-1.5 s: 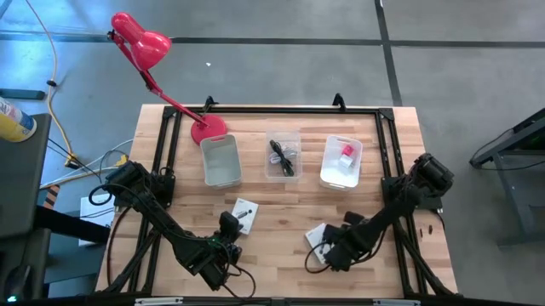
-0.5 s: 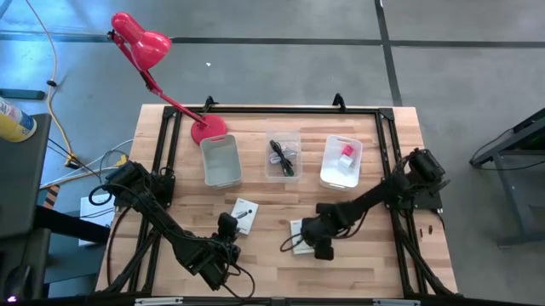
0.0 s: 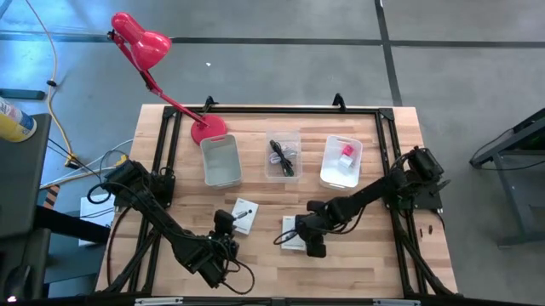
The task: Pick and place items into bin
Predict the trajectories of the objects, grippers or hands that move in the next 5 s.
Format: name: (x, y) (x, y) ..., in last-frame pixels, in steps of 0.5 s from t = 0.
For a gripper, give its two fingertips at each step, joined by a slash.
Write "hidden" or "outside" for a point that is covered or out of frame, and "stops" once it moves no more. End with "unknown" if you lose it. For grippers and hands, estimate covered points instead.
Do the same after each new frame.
white adapter box: (244, 216) (244, 216) (244, 216) (244, 216) (243, 216) (241, 216) (241, 217) (241, 218) (238, 218) (233, 218) (229, 218)
robot's left gripper: (235, 227)/(234, 234) (230, 223)/(229, 230) (252, 225)/(251, 233) (255, 225)/(255, 233) (268, 229)/(269, 234) (271, 233)/(273, 238) (272, 229)/(275, 233) (271, 231)/(274, 235) (259, 240)/(261, 245) (241, 230)/(244, 236) (260, 225)/(263, 230)

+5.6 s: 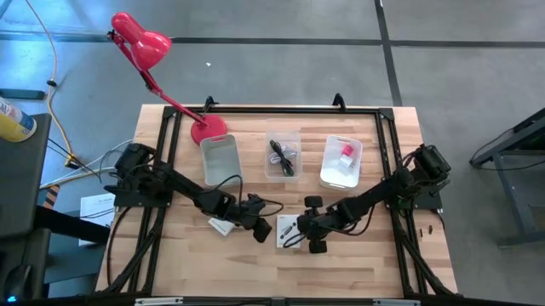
robot's left gripper: (268, 224)/(271, 228) (272, 230)/(276, 234) (273, 231)/(277, 235) (274, 230)/(277, 234) (273, 228)/(276, 232) (278, 233)/(281, 237) (276, 236)/(279, 241) (273, 236)/(276, 241) (275, 233)/(279, 237) (280, 229)/(284, 233) (283, 233)/(286, 236)

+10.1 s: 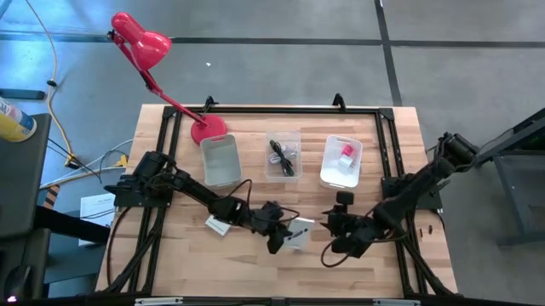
white adapter box: (298, 234) (301, 231) (294, 215) (287, 199) (268, 171) (241, 154) (227, 151) (218, 153) (212, 156) stops
robot's left gripper: (291, 231)/(292, 233) (294, 231)/(295, 233) (292, 222)/(292, 224) (281, 204)/(281, 205) (254, 176)/(254, 177) (230, 160)/(230, 161) (219, 156)/(220, 157) (211, 158)/(212, 159) (208, 159)/(208, 159) (207, 159)/(207, 159) (215, 160)/(216, 160)

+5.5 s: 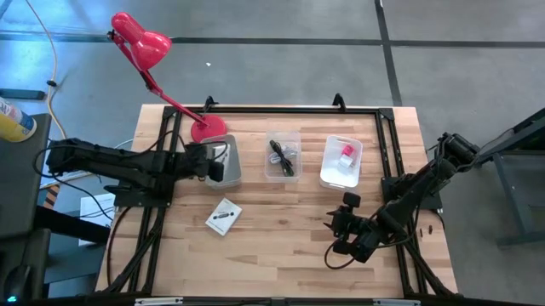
white adapter box: (214, 159) (212, 160) (213, 162) (214, 163) (213, 164) (214, 166) (215, 167) (218, 167) stops
robot's left gripper: (216, 162)/(218, 163) (213, 159)/(218, 161) (215, 160)/(221, 163) (216, 167)/(222, 171) (214, 160)/(216, 162) (210, 159)/(212, 160) (219, 154)/(219, 154) (219, 154)/(220, 154) (209, 160)/(215, 162) (213, 151)/(221, 156) (223, 170)/(226, 179)

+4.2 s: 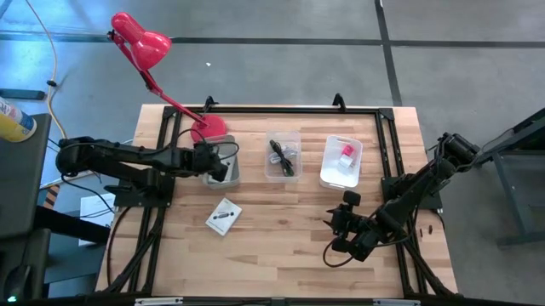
white adapter box: (224, 217) (224, 217) (224, 217) (224, 217) (224, 217) (224, 217) (224, 217) (225, 217) (231, 218) (236, 218) (242, 218)
robot's left gripper: (209, 160)/(216, 164) (219, 149)/(224, 156) (221, 188)/(221, 197) (205, 213)/(204, 223) (201, 213)/(199, 223) (202, 207)/(201, 217) (205, 204)/(206, 209) (209, 208)/(210, 213) (216, 208)/(217, 213) (226, 211)/(226, 216) (227, 213)/(228, 218)
robot's right gripper: (324, 219)/(326, 212) (324, 220)/(326, 213) (324, 220)/(325, 213) (313, 228)/(314, 220) (284, 238)/(284, 230) (252, 243)/(252, 235) (244, 238)/(244, 230) (246, 237)/(246, 229) (253, 229)/(253, 222) (252, 223)/(253, 216) (259, 221)/(259, 214)

